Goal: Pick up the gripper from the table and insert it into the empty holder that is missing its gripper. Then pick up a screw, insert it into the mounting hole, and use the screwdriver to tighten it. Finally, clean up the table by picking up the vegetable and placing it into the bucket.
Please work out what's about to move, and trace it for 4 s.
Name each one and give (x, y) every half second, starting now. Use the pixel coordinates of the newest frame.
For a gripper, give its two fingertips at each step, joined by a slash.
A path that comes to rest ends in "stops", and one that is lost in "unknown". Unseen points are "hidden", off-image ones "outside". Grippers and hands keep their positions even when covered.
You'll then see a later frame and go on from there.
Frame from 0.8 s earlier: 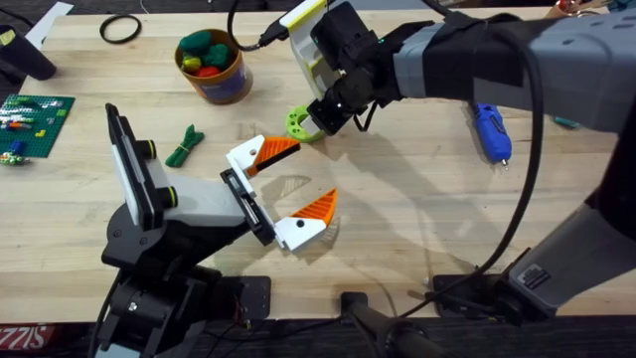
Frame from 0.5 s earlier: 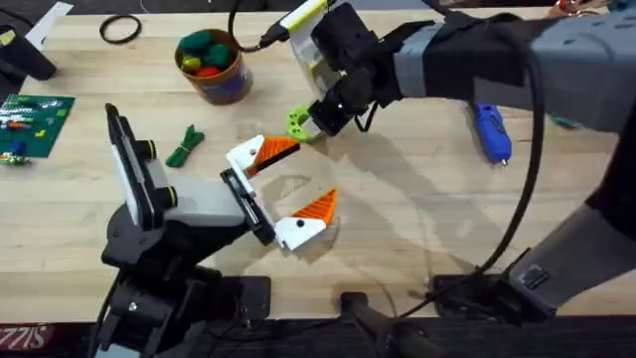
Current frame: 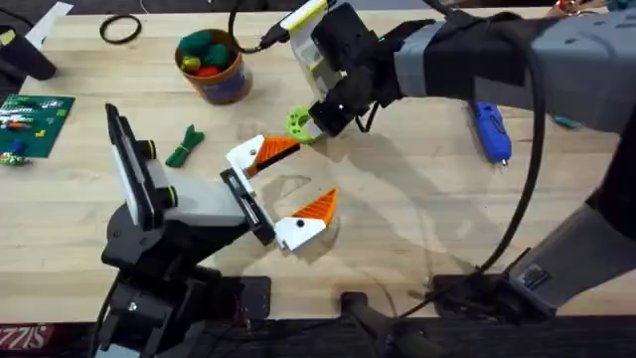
small screw: hidden hidden hidden hidden hidden hidden (318, 96) (294, 94) (266, 117)
robot's right gripper: (314, 127)/(320, 122) (316, 128)/(322, 123) (318, 130)/(323, 125) (318, 131)/(324, 126) (322, 129)/(322, 129) (322, 125)/(322, 125) (317, 90)/(317, 90) (293, 75)/(293, 75) (258, 106)/(258, 106)

